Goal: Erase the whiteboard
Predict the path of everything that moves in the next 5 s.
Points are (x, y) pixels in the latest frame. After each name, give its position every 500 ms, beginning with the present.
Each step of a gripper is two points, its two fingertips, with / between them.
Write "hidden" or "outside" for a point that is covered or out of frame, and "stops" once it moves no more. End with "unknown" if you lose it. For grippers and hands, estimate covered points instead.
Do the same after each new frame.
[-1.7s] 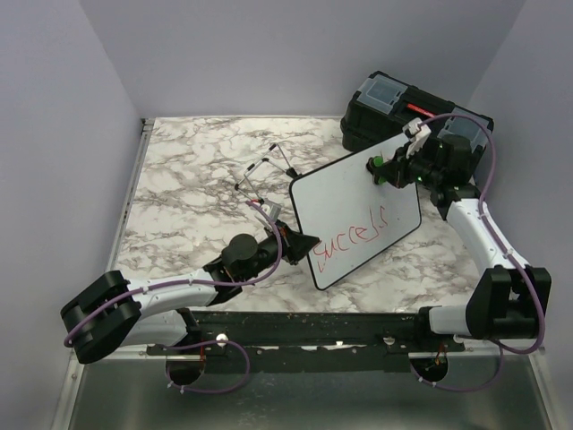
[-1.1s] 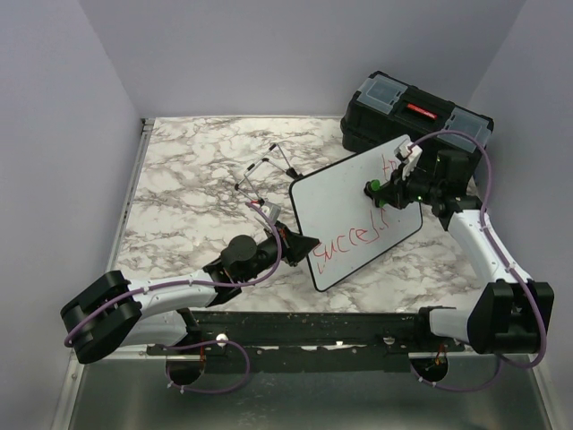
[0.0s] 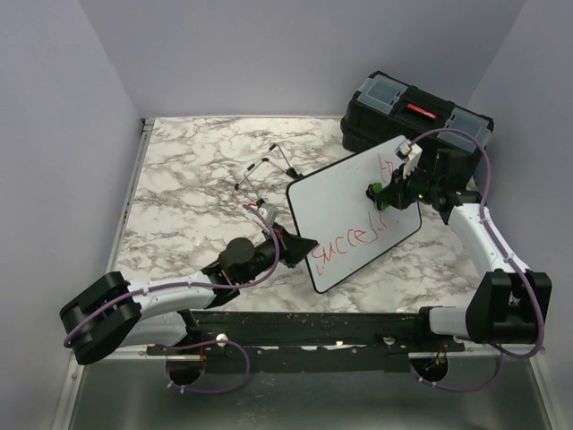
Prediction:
green and black eraser: (376, 195) (378, 184) (380, 173) (383, 168) (380, 179) (378, 189) (375, 182) (376, 191) (382, 185) (386, 182) (381, 198)
robot's right gripper: (375, 194)/(376, 193) (387, 161)/(389, 160) (372, 192)/(373, 191) (382, 167)/(384, 166) (373, 184)/(374, 183) (387, 170)/(389, 170) (376, 180)/(377, 179) (390, 175)/(392, 174) (378, 182)/(379, 181) (392, 182)/(393, 181) (383, 177)/(385, 176)

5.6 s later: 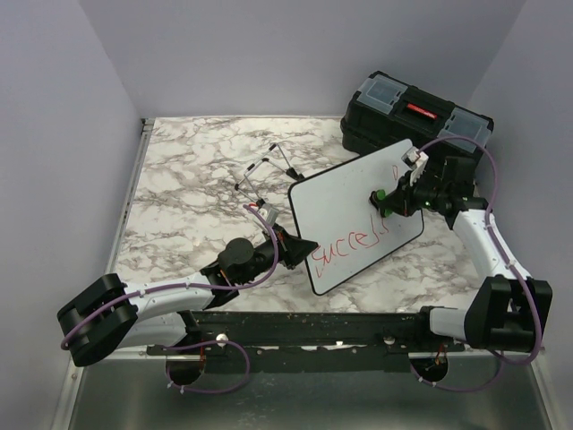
green and black eraser: (380, 202) (393, 172) (379, 198) (391, 181) (385, 181) (393, 189) (396, 180) (396, 172) (393, 171) (386, 177) (385, 183)
robot's right gripper: (379, 201)/(380, 200) (393, 171)/(394, 170) (379, 197)/(380, 196) (393, 173)/(395, 172) (381, 189)/(382, 188) (400, 180)/(401, 180) (383, 187)/(384, 186) (392, 176)/(393, 176) (386, 170)/(387, 170) (383, 182)/(385, 181) (390, 174)/(392, 173)

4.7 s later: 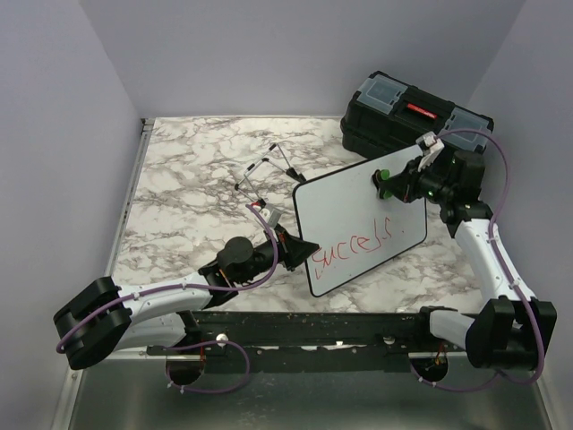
green and black eraser: (381, 183) (389, 184) (390, 177) (403, 175) (404, 180) (407, 191) (407, 179) (393, 190) (394, 177) (405, 171) (394, 181)
robot's right gripper: (382, 182)/(383, 181) (387, 182)/(389, 181) (393, 169)/(394, 169) (397, 178)/(399, 178) (409, 176)/(411, 176) (401, 192)/(403, 192) (403, 176)/(404, 176) (389, 192)/(391, 191) (397, 167)/(398, 166) (396, 181)/(397, 180) (399, 172)/(401, 172)

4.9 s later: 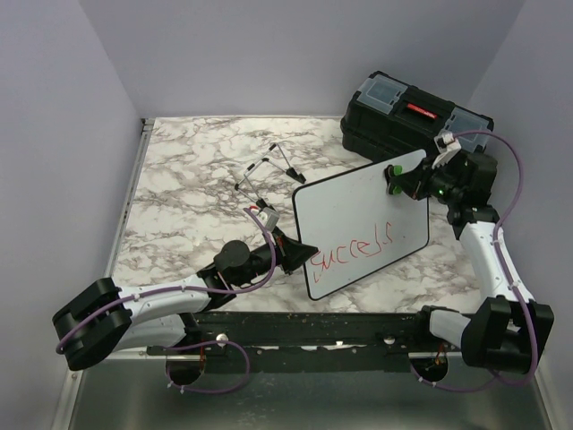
black-framed whiteboard: (363, 222) (363, 223) (362, 223) (359, 222) (358, 221) (356, 220) (353, 219) stops
green and black eraser: (394, 179) (397, 189) (406, 173) (393, 197) (401, 181) (388, 199) (397, 191) (364, 190) (350, 181) (341, 189) (334, 206)
robot's right gripper: (393, 177)/(395, 177) (396, 187)/(397, 187) (406, 171)/(408, 171) (392, 196)/(393, 195) (409, 176)/(411, 176) (387, 201)/(388, 201) (405, 184)/(406, 184) (353, 209)/(354, 207) (338, 173)/(339, 172) (342, 188)/(344, 187) (355, 177)/(357, 176)

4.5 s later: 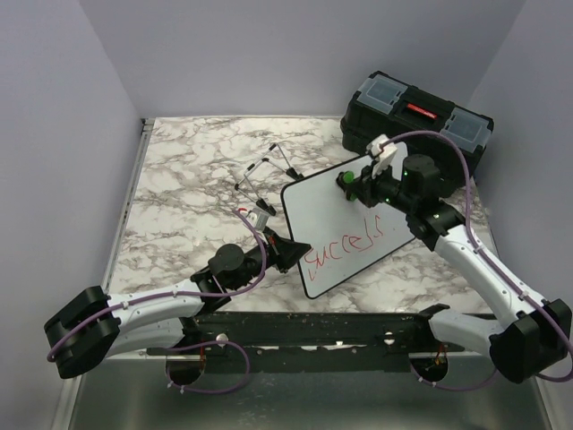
black-framed whiteboard: (350, 219) (350, 219) (350, 219) (346, 218) (342, 217) (335, 212) (337, 209) (335, 206) stops
green and black eraser: (346, 185) (333, 207) (319, 230) (340, 210) (343, 207) (333, 233) (316, 246) (310, 247) (309, 244) (308, 242) (311, 249)
robot's left gripper: (310, 244)/(310, 244) (310, 243)/(310, 243) (310, 243)/(310, 243) (308, 242)/(308, 242) (307, 239)/(307, 239) (304, 234)/(304, 234) (305, 231)/(305, 231) (306, 228)/(306, 228) (306, 228)/(306, 228) (303, 227)/(303, 227) (301, 226)/(301, 226)
robot's right gripper: (348, 183)/(350, 182) (350, 180)/(351, 179) (317, 230)/(318, 228) (337, 215)/(338, 213) (341, 211)/(342, 209) (334, 235)/(335, 233) (317, 248)/(317, 246) (312, 248)/(312, 246) (318, 249)/(318, 247) (314, 240)/(315, 238) (312, 250)/(312, 248)

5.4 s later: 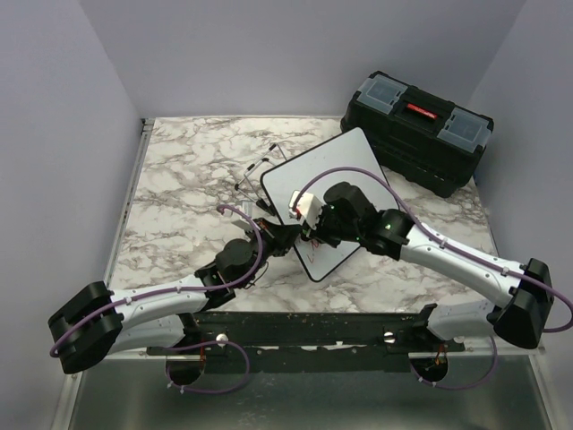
green and black eraser: (311, 233) (306, 245) (310, 236) (307, 249) (306, 257) (308, 258) (310, 259) (310, 253) (320, 260) (321, 270) (319, 279)
robot's right gripper: (312, 230)/(313, 228) (305, 246)/(305, 244) (314, 233)/(315, 231) (308, 248)/(308, 246) (315, 253)/(316, 251) (311, 240)/(311, 237) (311, 257)/(311, 255) (313, 253)/(313, 250) (329, 260)/(329, 258) (315, 247)/(315, 245) (323, 279)/(322, 277)

